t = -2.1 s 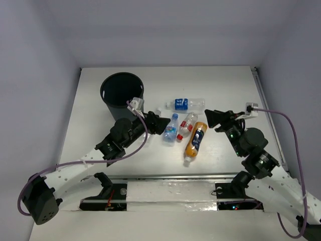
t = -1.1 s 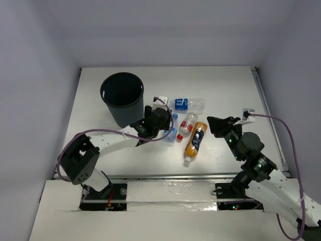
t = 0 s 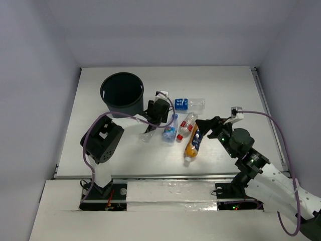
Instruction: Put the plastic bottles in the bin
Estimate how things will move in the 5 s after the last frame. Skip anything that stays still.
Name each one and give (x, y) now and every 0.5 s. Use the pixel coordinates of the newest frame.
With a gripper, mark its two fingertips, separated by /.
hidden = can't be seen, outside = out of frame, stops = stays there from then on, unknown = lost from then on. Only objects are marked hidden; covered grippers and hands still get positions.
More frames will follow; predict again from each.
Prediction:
clear unlabelled bottle with white cap: (151, 126) (151, 123) (144, 104) (122, 72) (119, 70) (121, 75) hidden (120, 99) stops
small water bottle with blue cap: (171, 130) (171, 130) (171, 130) (171, 129) (170, 129) (169, 129) (167, 125) (161, 94) (137, 66) (123, 73) (120, 100)
left gripper: (150, 101)/(167, 108) (148, 103)/(162, 103) (139, 89)/(152, 89) (111, 54)/(124, 52) (110, 52)/(121, 52) (113, 58)/(124, 56) (114, 57)/(125, 56) (109, 74)/(116, 72) (108, 93)/(113, 93) (120, 98)/(125, 100) (133, 101)/(138, 103)
right gripper: (196, 120)/(199, 124) (183, 127)/(189, 134) (168, 119)/(174, 127) (165, 124)/(176, 125) (165, 129)/(176, 128) (164, 129)/(174, 128) (163, 125)/(172, 125) (156, 93)/(164, 102) (132, 65)/(141, 76) (116, 73)/(125, 81) (127, 68)/(138, 81)

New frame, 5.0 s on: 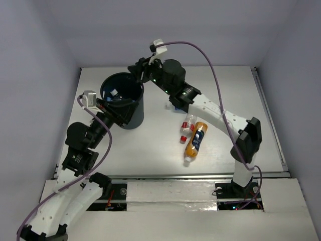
orange drink bottle: (196, 141) (196, 141) (196, 141) (196, 141) (197, 140) (203, 141) (178, 103) (138, 63) (117, 61) (120, 68) (122, 77)
left gripper: (133, 101)/(138, 103) (181, 114)/(188, 117) (193, 115)/(211, 123) (194, 112)/(213, 126) (197, 116)/(215, 126) (203, 120)/(217, 124) (170, 85)/(184, 85) (125, 45)/(140, 45) (105, 44)/(116, 43) (106, 50)/(117, 49) (105, 56)/(117, 52)
right gripper: (128, 68)/(139, 81) (192, 72)/(196, 79) (214, 86)/(216, 90) (208, 91)/(211, 95) (208, 92)/(211, 97) (212, 97)/(215, 101) (204, 106)/(208, 113) (190, 117)/(197, 125) (185, 122)/(197, 128) (183, 121)/(194, 126) (183, 118)/(192, 125)

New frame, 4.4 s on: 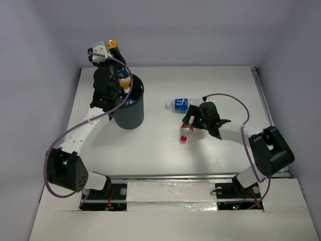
small water bottle with blue cap: (120, 102) (120, 102) (120, 102) (120, 103) (120, 103) (121, 104) (123, 108) stops
orange drink bottle: (119, 65) (122, 74) (124, 83) (125, 87) (128, 91) (128, 92) (129, 95) stops
clear bottle with red label and cap: (188, 127) (186, 125) (184, 124) (165, 106) (127, 79) (113, 83) (114, 91) (115, 98) stops
left gripper: (106, 48)/(117, 48) (105, 54)/(117, 51) (104, 60)/(116, 54) (98, 60)/(111, 56) (86, 77)/(98, 76) (97, 83)/(108, 84) (101, 83)/(112, 84) (105, 83)/(116, 83) (146, 89)/(156, 90) (178, 96)/(187, 96) (179, 96)/(190, 99)
right gripper: (183, 122)/(195, 127) (183, 119)/(192, 125) (182, 117)/(190, 124) (164, 98)/(172, 108) (124, 72)/(133, 84) (108, 78)/(118, 88) (110, 78)/(122, 81) (113, 76)/(129, 71) (171, 83)/(179, 83) (216, 91)/(218, 94) (210, 99)/(213, 102)

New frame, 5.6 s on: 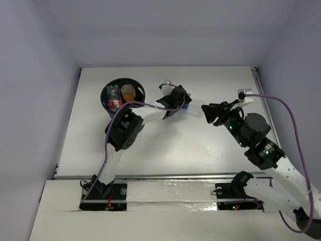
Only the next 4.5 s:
dark round bin: (124, 106) (124, 106) (124, 106) (124, 106) (124, 106) (124, 106) (125, 107) (131, 108) stops
orange drink bottle: (129, 97) (129, 97) (129, 97) (129, 97) hidden hidden hidden (140, 100) stops
blue-labelled bottle with white cap: (187, 105) (184, 105) (183, 97) (169, 67) (123, 81) (122, 85) (123, 88) (126, 91) (130, 90) (134, 91)
left gripper: (181, 98)/(191, 100) (177, 98)/(189, 97) (176, 88)/(189, 88) (159, 53)/(175, 55) (112, 75)/(128, 68) (113, 80)/(129, 77) (114, 85)/(131, 82) (115, 90)/(135, 87) (107, 94)/(137, 87) (97, 93)/(132, 85)
right gripper: (202, 106)/(204, 109) (196, 108)/(199, 111) (200, 107)/(203, 109) (207, 105)/(210, 107) (198, 108)/(200, 110) (195, 110)/(197, 112) (192, 112)/(194, 113) (189, 112)/(191, 113) (181, 111)/(183, 112) (175, 111)/(177, 112)

